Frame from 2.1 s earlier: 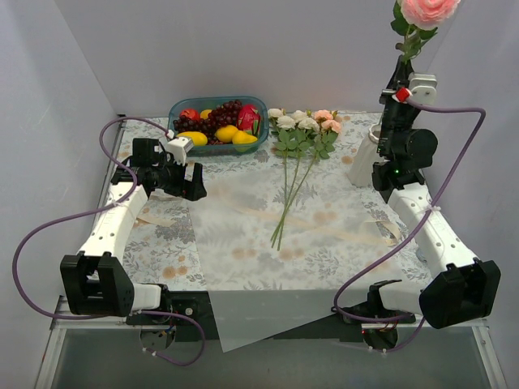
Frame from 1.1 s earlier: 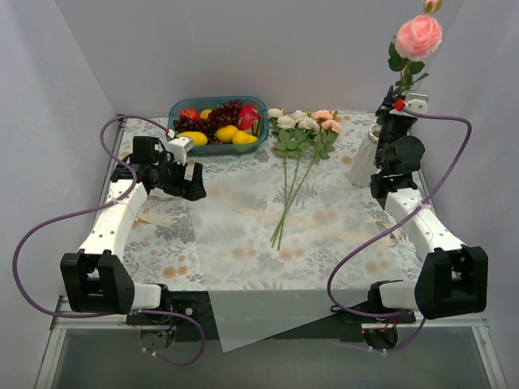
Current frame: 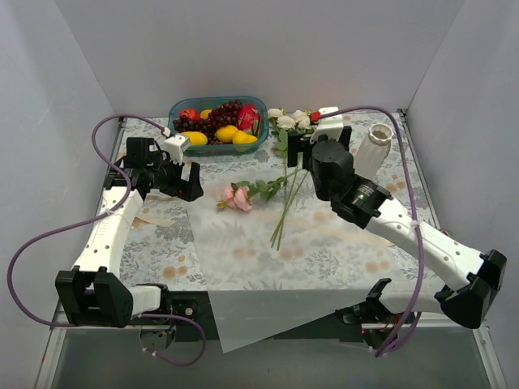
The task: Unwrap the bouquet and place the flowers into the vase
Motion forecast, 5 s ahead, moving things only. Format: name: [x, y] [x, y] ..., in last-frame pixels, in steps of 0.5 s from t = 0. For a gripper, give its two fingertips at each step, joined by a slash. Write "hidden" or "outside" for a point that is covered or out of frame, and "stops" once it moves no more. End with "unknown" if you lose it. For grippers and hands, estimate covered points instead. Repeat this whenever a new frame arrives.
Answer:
pink rose stem: [264, 192] [264, 199] [264, 199] [262, 198] [264, 192] [270, 181] [282, 114] [351, 59] [406, 55] [420, 56] [416, 65]
robot's right gripper: [296, 141]/[329, 138] [289, 145]/[315, 127] [283, 198]/[290, 176] [279, 203]/[284, 183] [270, 201]/[274, 186] [269, 186]/[269, 186] [260, 140]/[260, 140] [365, 55]/[365, 55] [405, 63]/[405, 63] [416, 63]/[416, 63] [409, 78]/[409, 78]

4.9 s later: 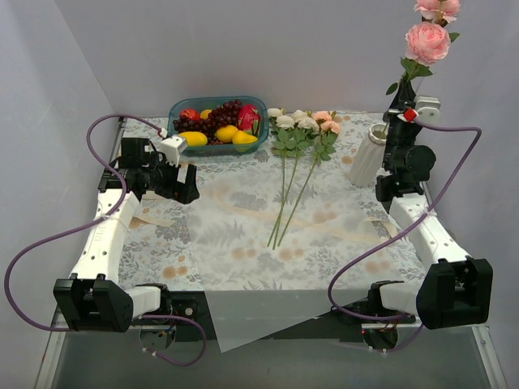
pink rose stem: [415, 65] [421, 69] [415, 68] [406, 65] [395, 90] [394, 97] stops
peach rose stem: [314, 165] [314, 165] [314, 165] [314, 165] [314, 165] [314, 165] [314, 165] [314, 165] [314, 165] [313, 157] [311, 146]
robot's right gripper: [408, 78]/[408, 78] [410, 83]/[410, 83] [408, 76]/[408, 76] [399, 78]/[399, 78] [382, 91]/[411, 96] [391, 102]/[425, 110] [364, 114]/[399, 115] [308, 163]/[333, 169] [297, 168]/[318, 176] [303, 169]/[320, 178] [311, 176]/[315, 178]

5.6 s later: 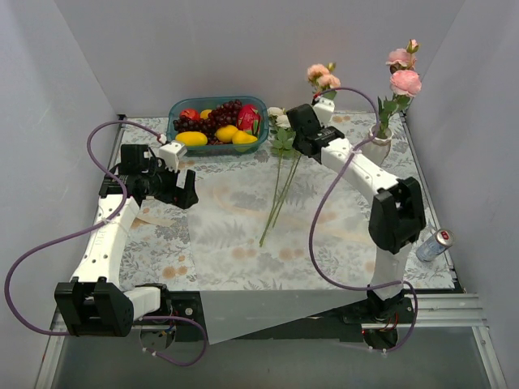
peach rose stem: [309, 131] [322, 69] [383, 39] [411, 49] [415, 54] [409, 59] [391, 67] [369, 75] [361, 77] stops
robot's right gripper: [306, 144]/[306, 144] [320, 82]/[320, 82] [392, 20]/[392, 20] [412, 40]/[412, 40] [414, 50]/[414, 50] [410, 55]/[410, 55] [396, 67]/[413, 69] [383, 72]/[407, 75] [294, 126]/[324, 125] [282, 160]/[306, 166] [279, 164]/[297, 170]

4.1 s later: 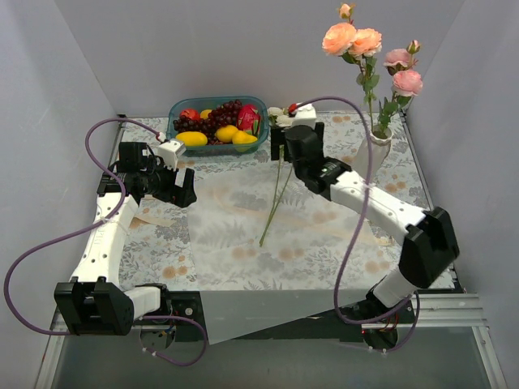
white rose stem: [292, 165] [292, 165] [292, 163] [289, 151] [287, 138] [279, 120] [263, 73] [368, 50] [411, 51] [418, 56] [415, 60]
robot's left gripper: [172, 188]/[196, 198] [170, 187]/[195, 198] [170, 187]/[195, 198] [166, 187]/[191, 196] [165, 187]/[191, 197] [167, 188]/[193, 194] [167, 187]/[193, 194] [167, 180]/[193, 188] stops
robot's right gripper: [279, 142]/[308, 140] [281, 160]/[305, 167] [283, 170]/[301, 176] [291, 175]/[301, 179] [296, 176]/[296, 176] [280, 133]/[280, 133] [273, 82]/[273, 82] [392, 20]/[392, 20] [417, 45]/[417, 45] [428, 49]/[428, 49] [417, 57]/[417, 57]

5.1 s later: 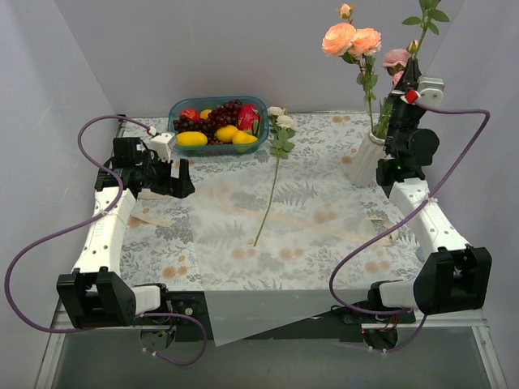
white rose stem: [414, 61] [402, 65] [399, 68] [399, 77] [402, 75] [406, 73] stops
cream rose stem: [276, 165] [276, 165] [276, 165] [276, 165] [276, 165] [276, 165] [276, 165] [276, 165] [276, 164] [276, 159] [302, 110]
robot's left gripper: [170, 182]/[194, 189] [170, 183]/[194, 190] [170, 182]/[195, 189] [170, 182]/[194, 189] [170, 182]/[195, 189] [165, 172]/[191, 180] [165, 172]/[191, 179] [166, 174]/[192, 182] stops
robot's right gripper: [415, 57]/[415, 57] [403, 66]/[403, 66] [402, 75]/[402, 75] [381, 94]/[414, 96] [333, 111]/[372, 107] [262, 143]/[291, 140] [273, 177]/[293, 178] [268, 164]/[283, 165] [274, 169]/[283, 170] [279, 166]/[279, 166] [285, 94]/[285, 94]

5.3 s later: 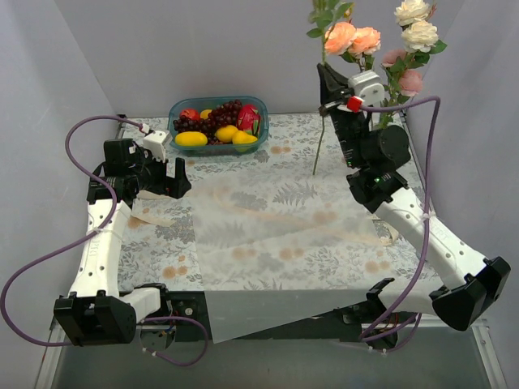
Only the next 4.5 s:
peach rose stem: [360, 77] [360, 77] [360, 77] [360, 77] [360, 77] [360, 77] [360, 77] [364, 72] [374, 70] [375, 70]
cream rose stem: [326, 69] [414, 57] [427, 50] [419, 53] [413, 61] [408, 69] [403, 77] [353, 108] [362, 115] [372, 117]
robot's left gripper: [165, 177]/[191, 185] [166, 177]/[192, 185] [168, 177]/[193, 186] [169, 176]/[194, 184] [170, 174]/[194, 182] [170, 173]/[194, 181] [170, 171]/[194, 179] [169, 164]/[194, 172] [169, 166]/[194, 174] [168, 171]/[194, 177]
robot's right gripper: [323, 61]/[323, 61] [412, 54]/[412, 54] [433, 37]/[433, 37] [426, 37]/[426, 37] [417, 39]/[417, 39] [409, 40]/[430, 41] [398, 34]/[439, 37] [331, 109]/[369, 109] [363, 137]/[402, 144] [355, 183]/[388, 186]

